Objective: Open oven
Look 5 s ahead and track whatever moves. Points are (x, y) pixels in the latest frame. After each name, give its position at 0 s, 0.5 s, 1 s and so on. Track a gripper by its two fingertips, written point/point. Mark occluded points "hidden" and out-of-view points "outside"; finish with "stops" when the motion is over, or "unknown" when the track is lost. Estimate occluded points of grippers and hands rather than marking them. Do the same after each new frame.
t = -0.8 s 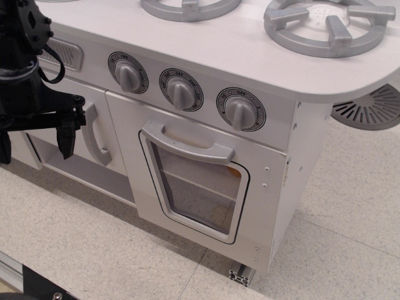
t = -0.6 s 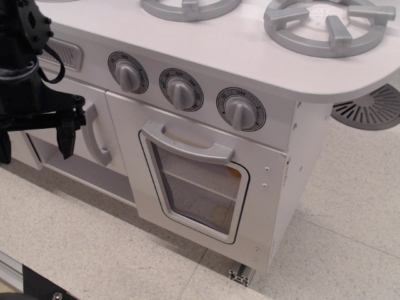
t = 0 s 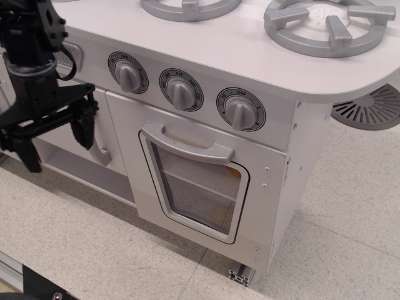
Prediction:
white oven door with window and gray handle: (198, 183) (198, 183) (198, 183) (198, 183) (196, 187) (192, 198) (189, 210) (186, 221) (184, 231) (201, 247) (227, 268)
black robot gripper: (36, 172)/(88, 149) (92, 160)/(124, 126) (129, 161)/(154, 124) (146, 173)/(170, 134) (152, 185)/(178, 146) (138, 188)/(167, 150) (119, 182)/(152, 148) (101, 176)/(137, 146) (90, 187)/(131, 161) (115, 231)/(157, 201) (157, 279)/(194, 242)

